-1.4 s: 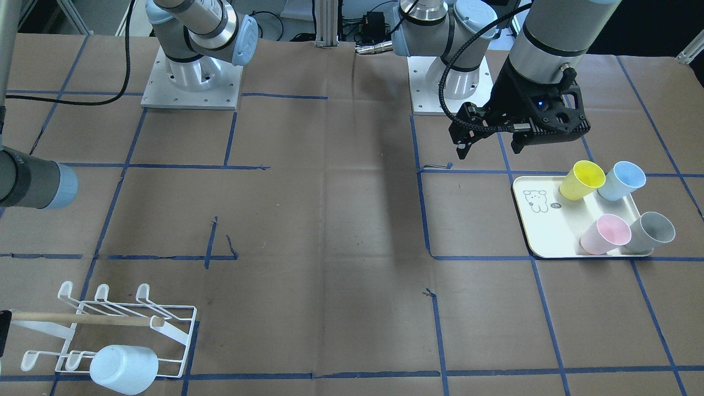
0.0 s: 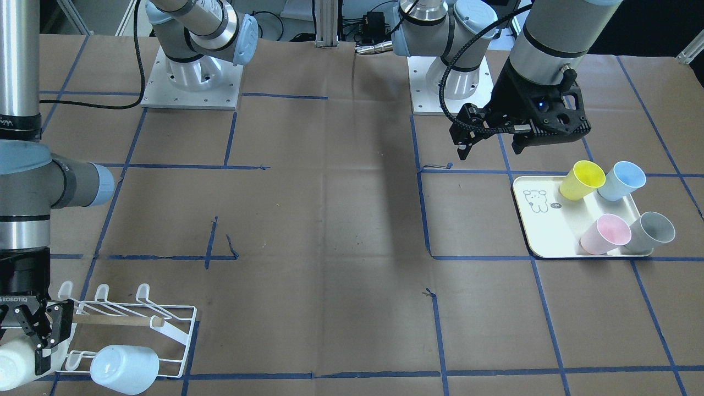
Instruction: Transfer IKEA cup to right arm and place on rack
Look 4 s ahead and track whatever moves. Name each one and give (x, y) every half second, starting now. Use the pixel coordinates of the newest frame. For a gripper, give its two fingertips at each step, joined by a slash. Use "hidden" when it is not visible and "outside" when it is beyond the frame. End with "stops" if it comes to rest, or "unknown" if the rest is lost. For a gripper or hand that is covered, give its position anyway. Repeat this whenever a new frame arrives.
white cup: (13, 364) (25, 364) (38, 364) (48, 364) stops
robot's right gripper: (40, 372)/outside (30, 366)/outside (38, 340)/outside (122, 276)/(59, 280) (197, 194)/(139, 196) (223, 149)/(168, 150) (212, 132)/(157, 132) (211, 125)/(156, 127) (210, 121)/(154, 124)

